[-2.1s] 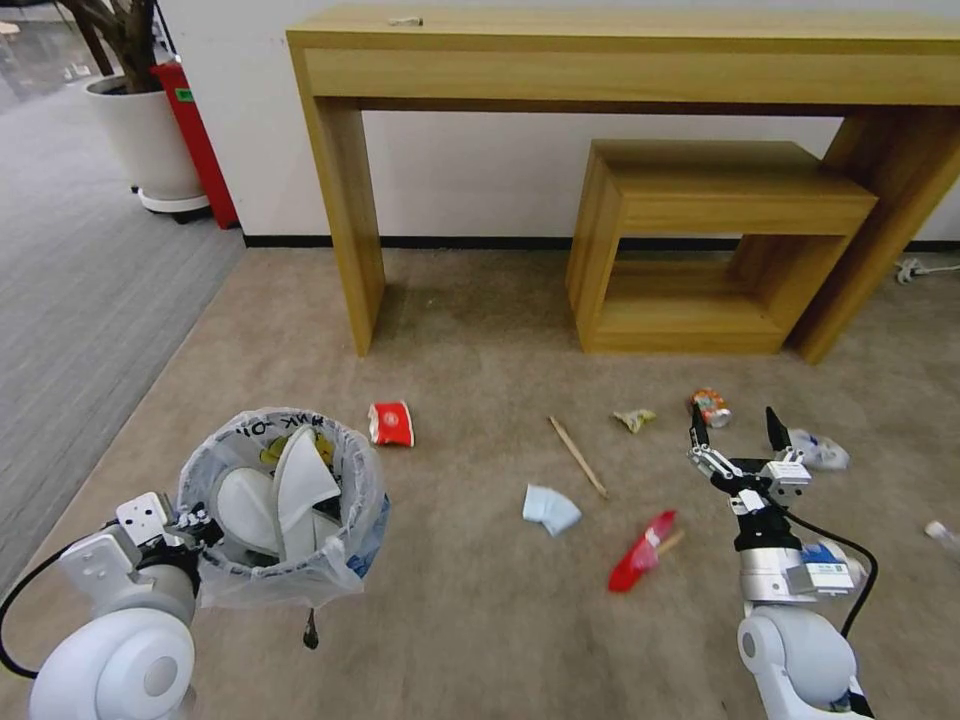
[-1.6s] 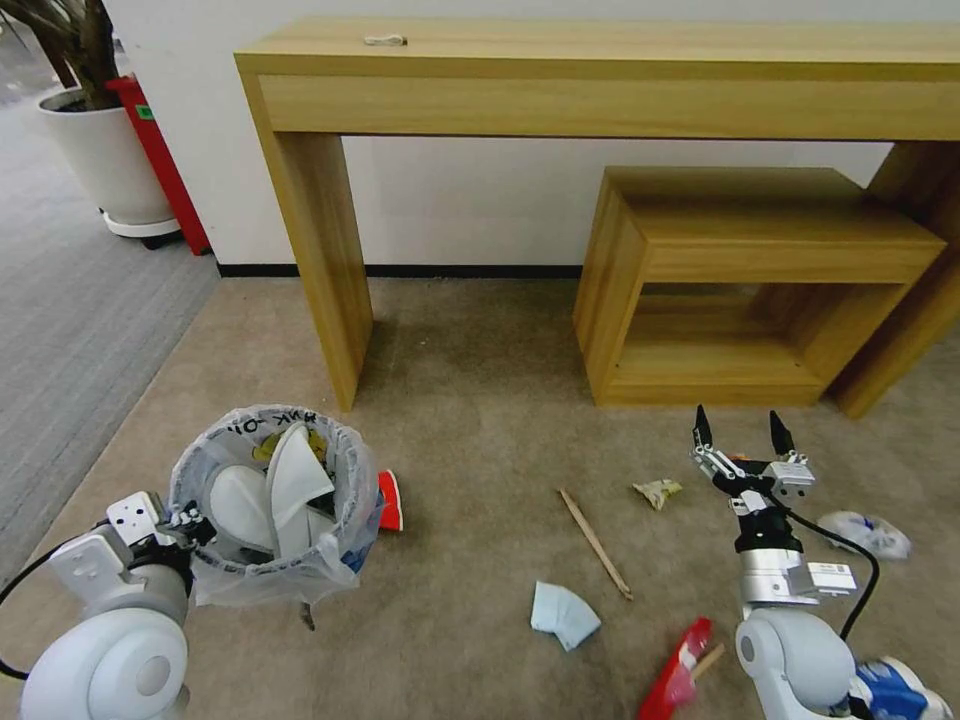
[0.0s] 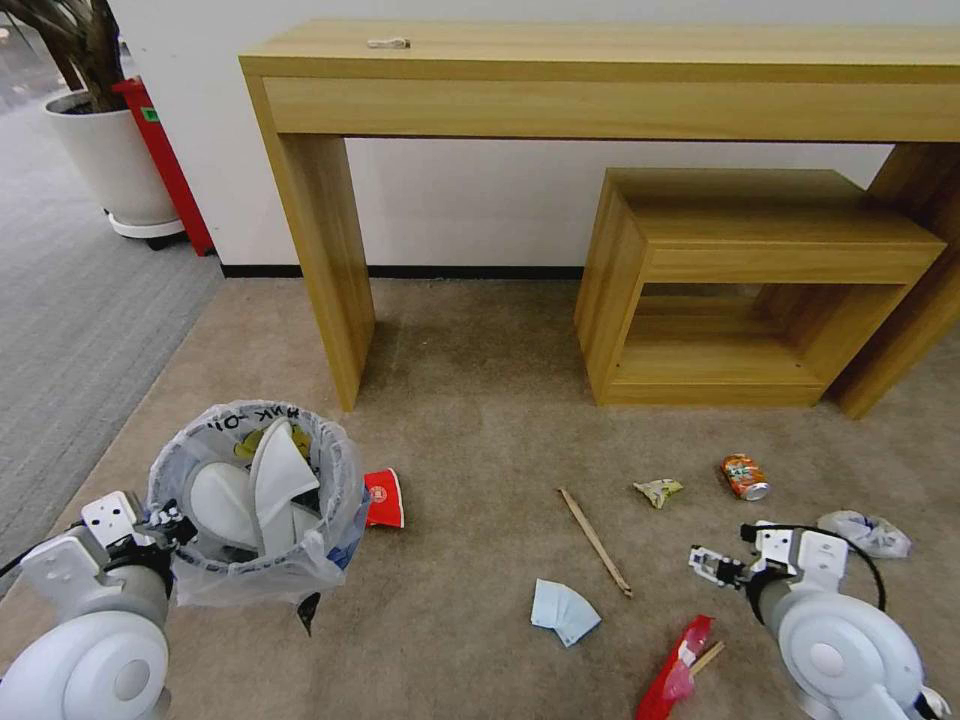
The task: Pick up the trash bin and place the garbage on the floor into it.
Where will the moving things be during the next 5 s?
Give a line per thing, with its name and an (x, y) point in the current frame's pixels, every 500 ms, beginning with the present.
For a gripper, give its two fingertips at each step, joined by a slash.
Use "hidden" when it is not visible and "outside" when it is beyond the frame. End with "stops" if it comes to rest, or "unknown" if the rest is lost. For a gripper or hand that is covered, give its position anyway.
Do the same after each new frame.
trash bin with plastic liner: (258, 502) (259, 506) (259, 507) (265, 511) (265, 512) (267, 514) (283, 518) (322, 525) (368, 537) (382, 539) (377, 537)
long red wrapper: (674, 672) (674, 672) (674, 672) (674, 672) (677, 674) (683, 673) (670, 591) (631, 405) (525, 418) (467, 455) (450, 476)
robot's left gripper: (174, 506)/(174, 506) (177, 508)/(177, 508) (175, 510)/(176, 510) (179, 512)/(180, 511) (182, 514)/(182, 514) (182, 515)/(183, 514) (186, 516)/(186, 515) (245, 523)/(246, 523) (306, 533)/(306, 533) (303, 532)/(303, 532) (297, 530)/(298, 530)
robot's right gripper: (765, 573)/(693, 550) (778, 641)/(706, 614) (725, 668)/(661, 637) (722, 686)/(659, 655) (702, 678)/(668, 663) (690, 671)/(689, 671) (682, 616)/(682, 616) (624, 392)/(624, 392) (510, 395)/(510, 395) (446, 454)/(446, 454) (445, 475)/(445, 475)

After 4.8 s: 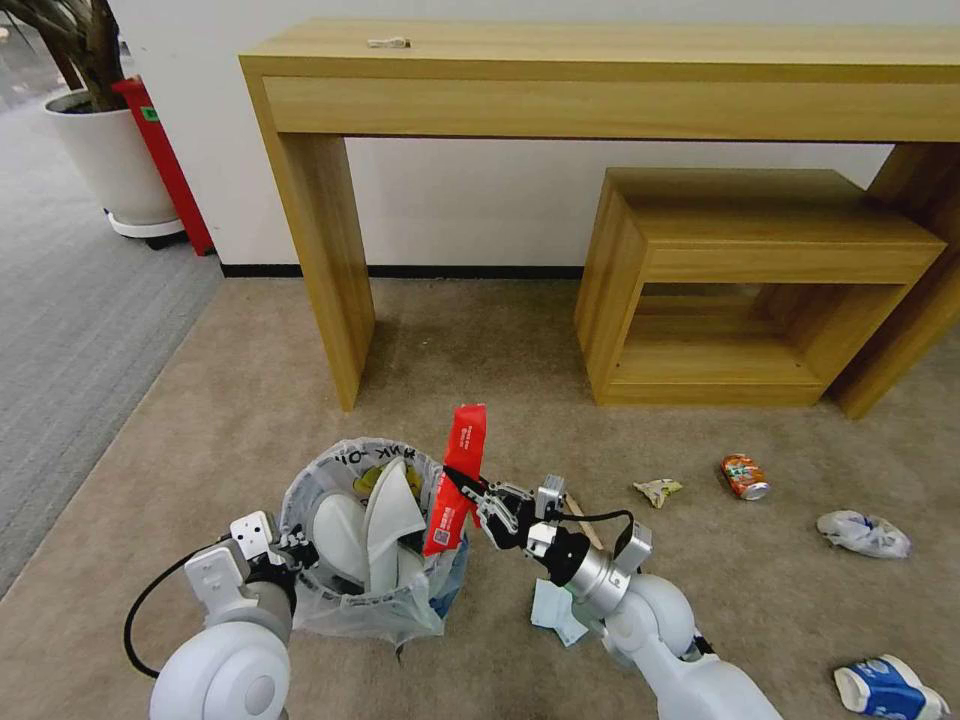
trash bin with plastic liner: (377, 537) (377, 537) (394, 538) (393, 538) (375, 536) (343, 518) (314, 515) (286, 514) stops
long red wrapper: (456, 480) (441, 471) (414, 483) (423, 555) (406, 549) (378, 529) (349, 525) (323, 523) stops
robot's left gripper: (300, 530)/(300, 530) (301, 531)/(301, 531) (316, 530)/(316, 530) (313, 530)/(313, 530) (295, 526)/(295, 526) (265, 512)/(265, 511) (245, 512)/(246, 511) (199, 517)/(200, 516) stops
robot's right gripper: (448, 470)/(448, 470) (432, 460)/(432, 460) (407, 473)/(407, 474) (431, 459)/(413, 482) (509, 420)/(467, 443) (648, 469)/(592, 471) (630, 513)/(577, 510) (643, 529)/(592, 528) (627, 540)/(587, 541) (618, 546)/(603, 546) (616, 550)/(616, 550)

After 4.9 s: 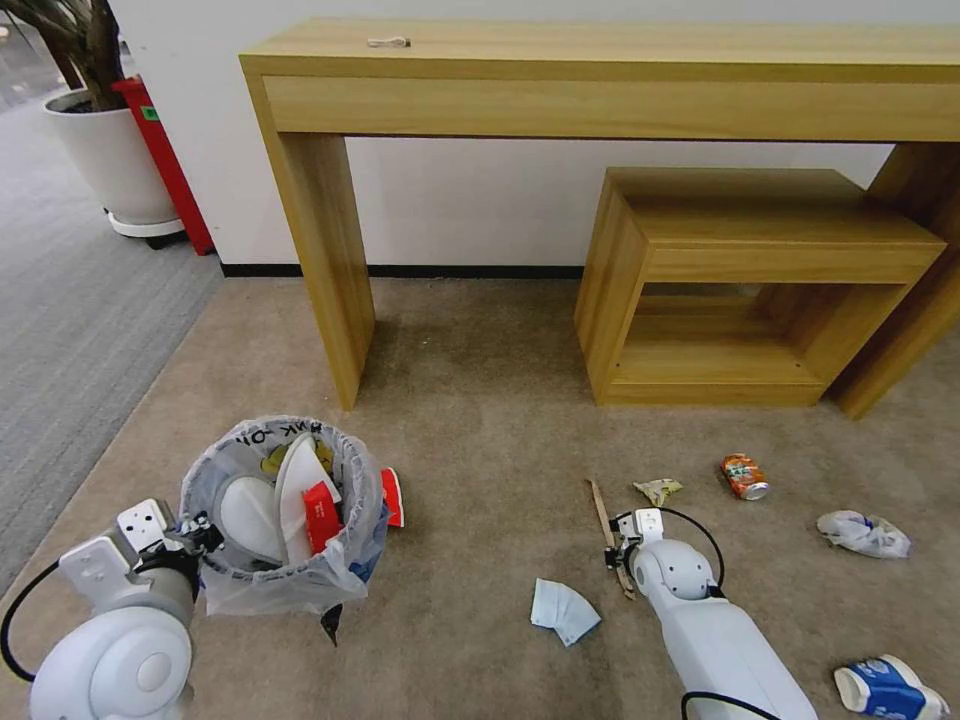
trash bin with plastic liner: (285, 515) (298, 517) (322, 524) (348, 533) (351, 533) (346, 531) (326, 522) (289, 512) (277, 513) (281, 518) (284, 519)
long red wrapper: (321, 524) (333, 526) (355, 533) (380, 542) (381, 543) (377, 542) (360, 528) (325, 518) (314, 517) (318, 521) (320, 522)
long brown paper-wrapped stick: (610, 538) (596, 484) (540, 404) (428, 359) (367, 420) (366, 472) (361, 521) (339, 516) stops
robot's left gripper: (204, 517)/(205, 517) (213, 520)/(213, 519) (246, 523)/(246, 523) (274, 530)/(275, 529) (273, 530)/(274, 529) (268, 528)/(268, 528) (260, 524)/(261, 524) (197, 514)/(197, 513) (197, 511)/(198, 511) (200, 519)/(200, 519) (202, 521)/(203, 521)
robot's right gripper: (616, 550)/(615, 550) (615, 528)/(615, 528) (537, 412)/(537, 412) (411, 401)/(411, 401) (369, 469)/(369, 469) (385, 485)/(375, 506) (421, 448)/(394, 495) (581, 467)/(526, 472) (635, 568)/(575, 556) (637, 600)/(580, 583) (622, 606)/(568, 588)

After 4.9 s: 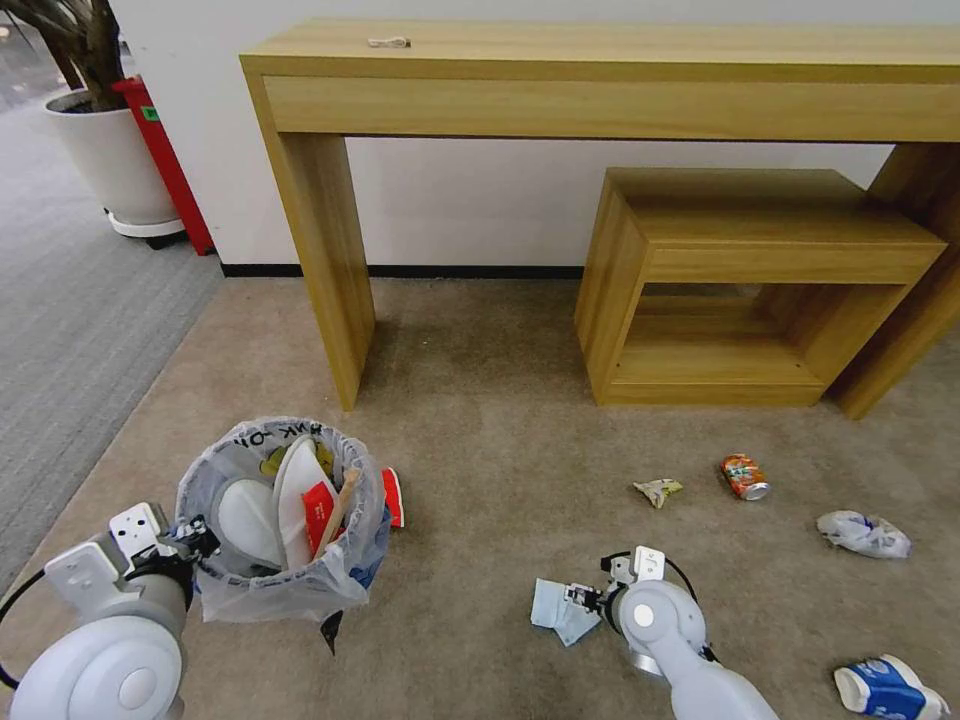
trash bin with plastic liner: (283, 519) (284, 520) (285, 520) (288, 521) (309, 525) (345, 532) (369, 535) (363, 531) (351, 526) (307, 506) (243, 499)
long red wrapper: (319, 522) (320, 523) (321, 524) (323, 525) (343, 529) (378, 536) (401, 538) (395, 533) (384, 528) (343, 507) (285, 497)
long brown paper-wrapped stick: (334, 518) (335, 518) (336, 519) (338, 520) (357, 528) (389, 537) (411, 544) (408, 535) (399, 524) (360, 504) (302, 492)
light blue face mask: (564, 610) (565, 610) (566, 610) (558, 579) (494, 414) (417, 428) (365, 473) (357, 513) (358, 556) (318, 537) (258, 528)
robot's left gripper: (201, 521)/(202, 520) (202, 522)/(203, 521) (203, 522)/(204, 521) (202, 521)/(203, 521) (229, 526)/(230, 525) (277, 529)/(278, 529) (291, 528)/(292, 528) (287, 529)/(288, 529) (273, 523)/(273, 522) (229, 507)/(230, 506) (158, 503)/(159, 502)
robot's right gripper: (625, 610)/(570, 592) (613, 613)/(566, 599) (600, 611)/(580, 606) (588, 589)/(588, 589) (515, 409)/(515, 409) (436, 423)/(436, 423) (389, 467)/(389, 467) (380, 490)/(378, 494) (421, 444)/(400, 469) (569, 386)/(519, 399) (686, 395)/(626, 400)

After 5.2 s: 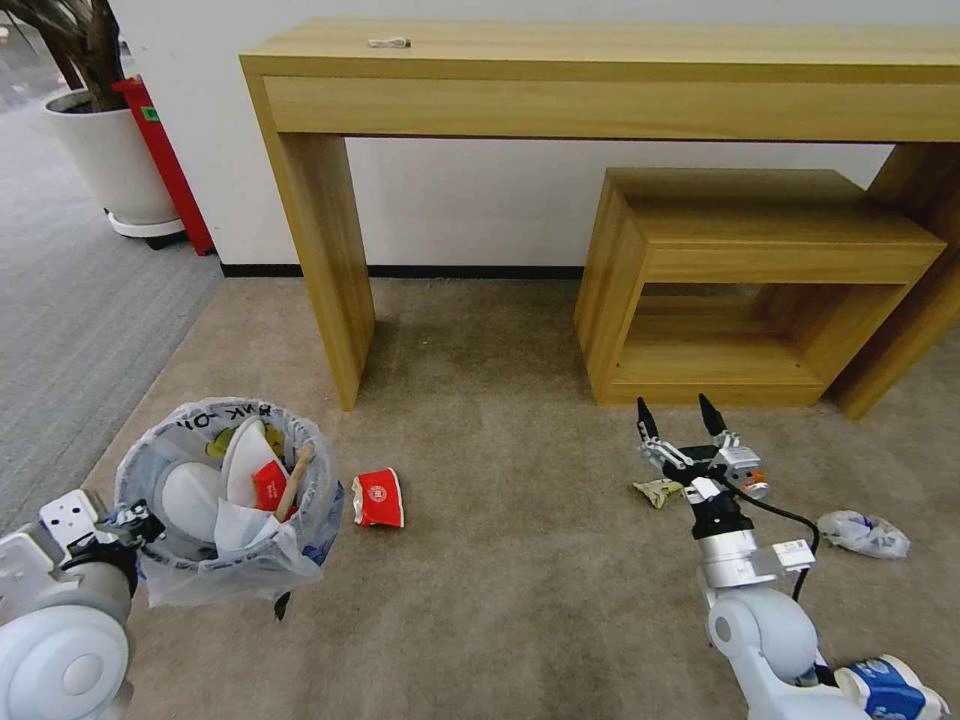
trash bin with plastic liner: (230, 502) (230, 504) (246, 509) stops
long red wrapper: (271, 498) (271, 499) (285, 502) stops
long brown paper-wrapped stick: (288, 493) (290, 495) (303, 498) stops
light blue face mask: (245, 531) (246, 533) (259, 536) stops
crushed red paper cup: (378, 498) (378, 498) (378, 498) (396, 498) (415, 498) (423, 498) (423, 498) (439, 498) (466, 498) (462, 498) (462, 536)
robot's left gripper: (143, 506)/(143, 505) (146, 509)/(146, 509) (162, 514)/(162, 513) stops

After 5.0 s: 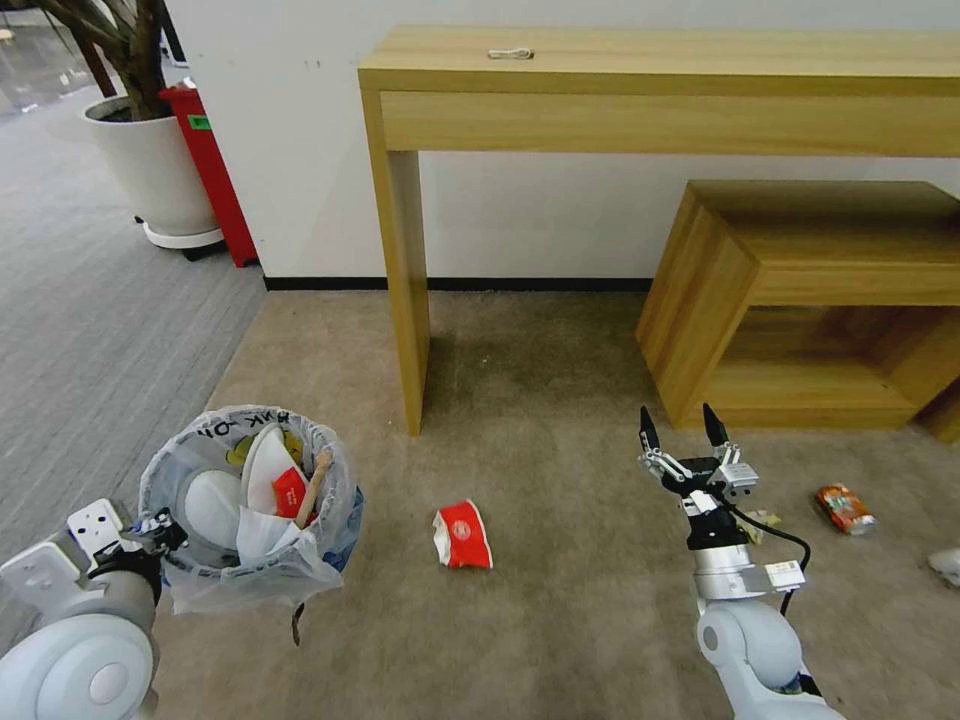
light blue face mask: (266, 537) (266, 537) (267, 538) (274, 543) (272, 548) (271, 549) (273, 549) stops
robot's left gripper: (167, 514)/(168, 513) (166, 512)/(166, 511) (165, 514)/(166, 513) (171, 519)/(172, 518) (169, 524)/(170, 523) (169, 525)/(169, 524) (171, 525)/(171, 525) stops
robot's right gripper: (705, 409)/(643, 412) (619, 445)/(565, 451) (552, 512)/(504, 518) (512, 536)/(469, 531) (501, 532)/(459, 519) (505, 535)/(463, 525) (491, 540)/(463, 534) (481, 533)/(476, 532) (486, 524)/(482, 524) (452, 519)/(432, 519) (452, 538)/(408, 539)

